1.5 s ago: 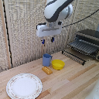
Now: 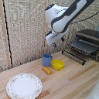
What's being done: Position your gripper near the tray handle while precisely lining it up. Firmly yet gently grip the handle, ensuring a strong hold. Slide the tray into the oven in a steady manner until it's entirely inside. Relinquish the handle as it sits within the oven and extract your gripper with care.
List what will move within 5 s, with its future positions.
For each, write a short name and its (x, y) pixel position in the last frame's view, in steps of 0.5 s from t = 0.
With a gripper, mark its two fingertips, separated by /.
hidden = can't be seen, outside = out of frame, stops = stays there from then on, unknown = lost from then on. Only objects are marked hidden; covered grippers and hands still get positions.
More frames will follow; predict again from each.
gripper: (63, 41)/(56, 46) (67, 39)/(61, 45) (71, 38)/(66, 45) (75, 40)/(71, 47) (78, 41)/(75, 48) (80, 43)/(77, 49) (80, 44)/(77, 51) (79, 46)/(76, 52) (79, 46)/(77, 52) (78, 49)/(78, 50) (78, 49)/(78, 49)

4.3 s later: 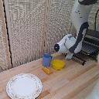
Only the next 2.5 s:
ribbed metal oven tray: (84, 46) (84, 46) (86, 45) (88, 44) (92, 43) (94, 42)
gripper: (79, 48)/(78, 51) (78, 49)/(78, 50) (79, 48)/(79, 48) (80, 47)/(80, 47) (85, 46)/(85, 46) (88, 45)/(87, 45)

